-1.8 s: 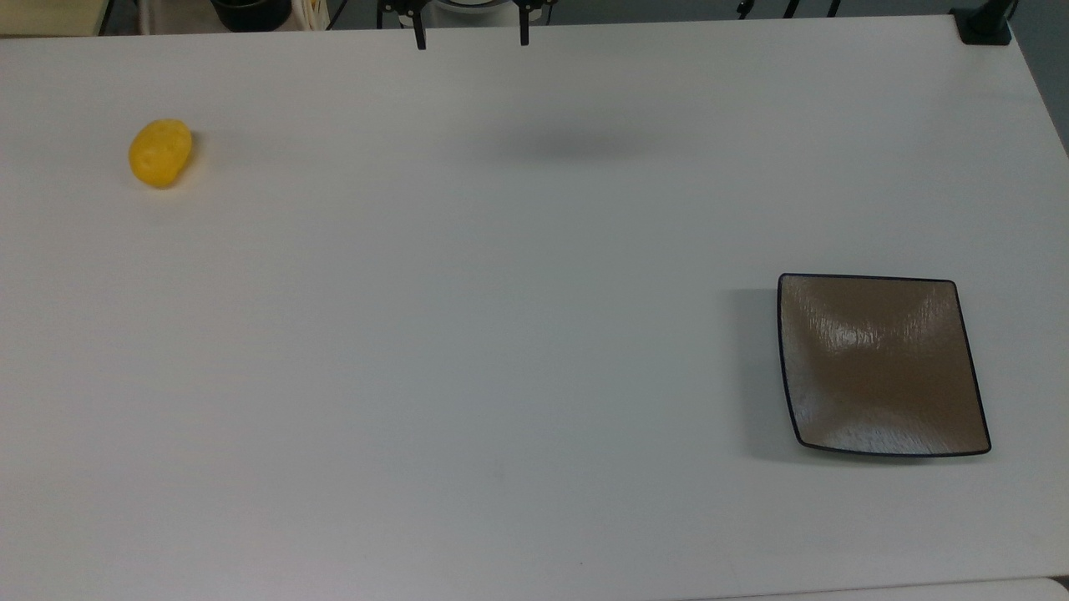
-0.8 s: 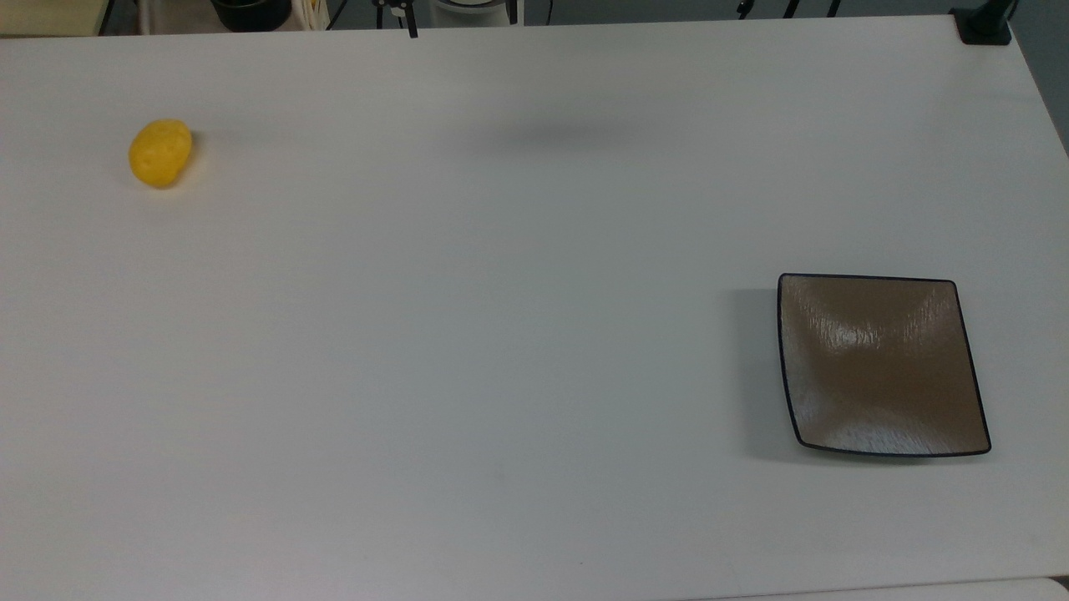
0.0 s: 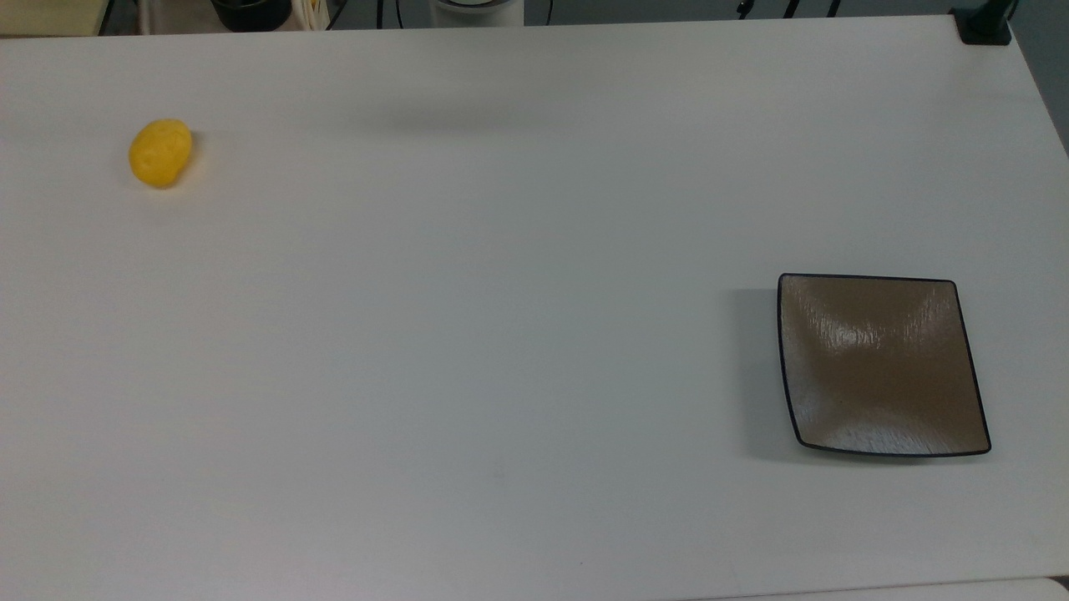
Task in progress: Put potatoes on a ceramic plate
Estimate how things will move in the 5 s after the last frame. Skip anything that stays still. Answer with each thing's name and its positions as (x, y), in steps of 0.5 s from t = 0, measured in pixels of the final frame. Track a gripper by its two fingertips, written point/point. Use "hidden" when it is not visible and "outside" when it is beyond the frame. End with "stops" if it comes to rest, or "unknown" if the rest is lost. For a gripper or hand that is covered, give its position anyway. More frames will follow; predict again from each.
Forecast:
yellow potato: (160, 152) (160, 152) (160, 152) (160, 152) (160, 152) (153, 153) (154, 143) (164, 114) (229, 34) (374, 24) (556, 95)
gripper: (240, 1)/(334, 1) (95, 27)/(188, 36) (81, 93)/(163, 104) (108, 141)/(182, 151) (110, 145)/(183, 154) (124, 149)/(177, 156) (126, 150)/(175, 155) (137, 117)/(192, 119) (198, 25)/(260, 24) (355, 18)/(420, 16) (526, 97)/(591, 97)

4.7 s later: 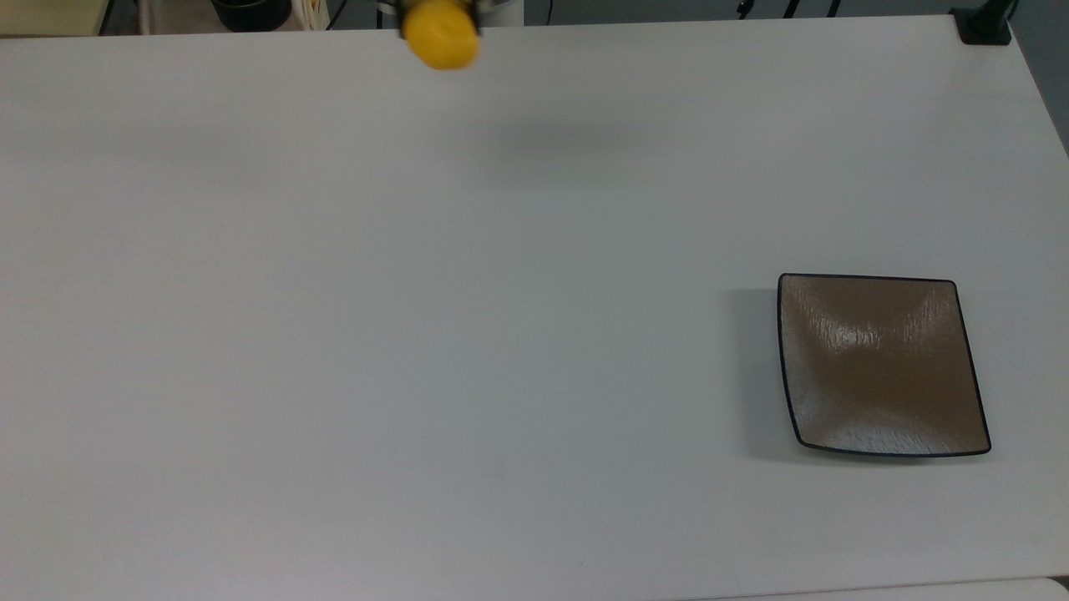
yellow potato: (441, 30) (628, 136) (767, 235) (837, 310) (865, 335) (871, 353) (860, 356) (874, 365) (884, 369) stops
gripper: (413, 35)/(477, 34) (595, 142)/(660, 142) (746, 243)/(813, 238) (804, 323)/(867, 313) (838, 349)/(896, 337) (838, 352)/(902, 338) (828, 349)/(912, 330) (825, 325)/(916, 304) (643, 156)/(737, 162) outside/(587, 17) (442, 0)/(531, 12)

